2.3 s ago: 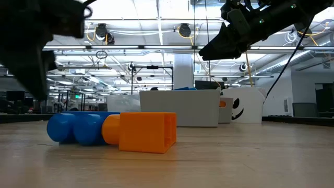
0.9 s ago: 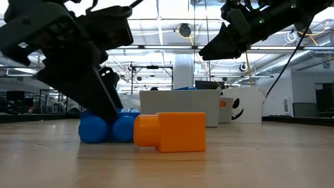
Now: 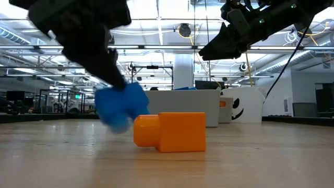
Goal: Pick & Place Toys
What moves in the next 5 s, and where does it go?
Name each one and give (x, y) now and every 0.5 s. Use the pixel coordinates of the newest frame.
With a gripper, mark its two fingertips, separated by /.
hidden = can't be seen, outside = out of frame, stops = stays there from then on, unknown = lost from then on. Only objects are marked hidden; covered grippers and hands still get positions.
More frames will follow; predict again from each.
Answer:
blue toy block: (122, 106) (149, 121) (149, 121) (144, 121) (125, 120) (111, 120) (105, 122) (79, 121) (79, 121) (87, 116) (144, 66)
robot's left gripper: (128, 93)/(125, 89) (151, 66)/(151, 65) (155, 102)/(162, 91) (134, 120)/(144, 116) (93, 102)/(103, 96) (101, 119)/(121, 110) (81, 121)/(92, 122) (76, 94)/(87, 94) (71, 118)/(77, 122) (78, 123)/(82, 125) (141, 71)/(149, 67)

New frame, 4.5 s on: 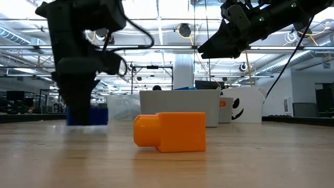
blue toy block: (87, 116) (144, 66) (164, 79) (161, 89) stops
orange toy block: (171, 132) (171, 132) (171, 132) (171, 132) (171, 132) (167, 131) (144, 128) (97, 124) stops
robot's left gripper: (78, 123)/(82, 125) (141, 71)/(149, 67) (158, 85)/(169, 81) (158, 77)/(173, 70) (162, 40)/(173, 15) (186, 83)/(185, 59) (146, 113)/(143, 103) (137, 66)/(133, 50) (109, 92)/(124, 83) (101, 102)/(124, 95) (102, 114)/(129, 110)
robot's right gripper: (197, 54)/(200, 60) (197, 53)/(199, 59) (197, 53)/(200, 59) (197, 54)/(200, 60) (198, 54)/(200, 60) (197, 48)/(197, 56) (195, 44)/(196, 52) (197, 48)/(197, 56) (198, 49)/(198, 57) (195, 43)/(196, 51) (194, 38)/(194, 46)

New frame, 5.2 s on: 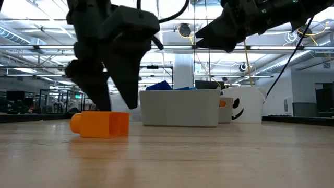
orange toy block: (100, 124) (98, 124) (91, 122) (141, 52) (180, 61) (192, 75) (193, 82) (186, 85) (179, 87) stops
robot's left gripper: (108, 113)/(131, 107) (98, 116)/(125, 113) (94, 130)/(109, 130) (145, 67)/(154, 57) (183, 63)/(191, 56) (201, 81)/(208, 76) (196, 85)/(208, 77) (162, 31)/(169, 16) (108, 10)/outside (98, 53)/(94, 39) (96, 57)/(91, 45)
robot's right gripper: (194, 39)/(194, 47) (195, 41)/(195, 50) (195, 43)/(196, 51) (204, 19)/(202, 28) (210, 10)/(208, 21) (209, 16)/(207, 25) (209, 17)/(207, 26) (210, 17)/(208, 26) (217, 16)/(214, 25) (229, 15)/(225, 23) (244, 32)/(240, 40)

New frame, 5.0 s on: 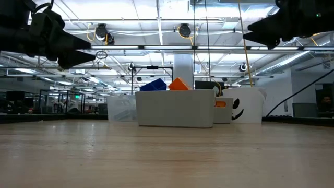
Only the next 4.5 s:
robot's left gripper: (96, 57)/(91, 45) (95, 63)/(91, 52) stops
robot's right gripper: (244, 32)/(240, 40) (261, 33)/(254, 41) (265, 47)/(256, 54) (263, 58)/(254, 65) stops

